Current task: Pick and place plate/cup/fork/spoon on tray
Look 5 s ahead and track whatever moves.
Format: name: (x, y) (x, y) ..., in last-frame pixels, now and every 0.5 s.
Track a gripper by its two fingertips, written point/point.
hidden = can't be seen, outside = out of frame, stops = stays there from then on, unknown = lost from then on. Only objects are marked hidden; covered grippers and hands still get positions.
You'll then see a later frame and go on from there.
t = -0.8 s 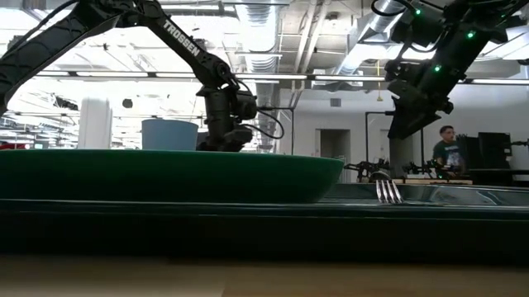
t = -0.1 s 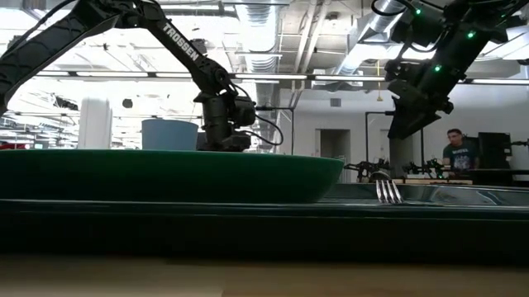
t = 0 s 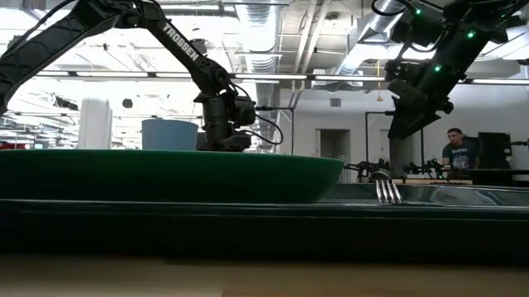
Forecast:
metal spoon: hidden hidden hidden hidden (369, 102) (428, 138) (487, 174) (485, 179) (485, 183) (485, 183) (481, 186)
robot's left gripper: (220, 186)/(229, 185) (222, 186)/(224, 185) (226, 184)/(226, 184) (271, 140)/(271, 140) (356, 76)/(356, 76) (424, 99)/(424, 99) (462, 155)/(462, 155) (457, 169)/(457, 169) (458, 168)/(458, 168) (458, 169)/(458, 169) (448, 175)/(461, 169)
robot's right gripper: (390, 137)/(400, 138) (388, 136)/(398, 137) (388, 136)/(398, 137) (384, 121)/(395, 125) (404, 46)/(412, 58) (422, 44)/(429, 56) (425, 49)/(432, 61) stops

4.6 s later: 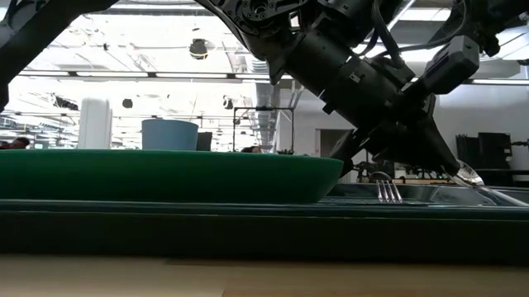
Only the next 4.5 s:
metal spoon: (485, 183) (479, 187) (474, 191) (468, 196) stops
robot's left gripper: (457, 169)/(458, 169) (447, 175)/(462, 169) (450, 94)/(462, 83) outside (175, 1)/outside (143, 61)/(140, 54) (143, 75)/(139, 69) stops
robot's right gripper: (425, 49)/(432, 60) (425, 49)/(432, 60) (423, 46)/(430, 58) (418, 9)/(417, 26) outside/(439, 16) (410, 43)/(403, 63) (413, 80)/(407, 101) stops

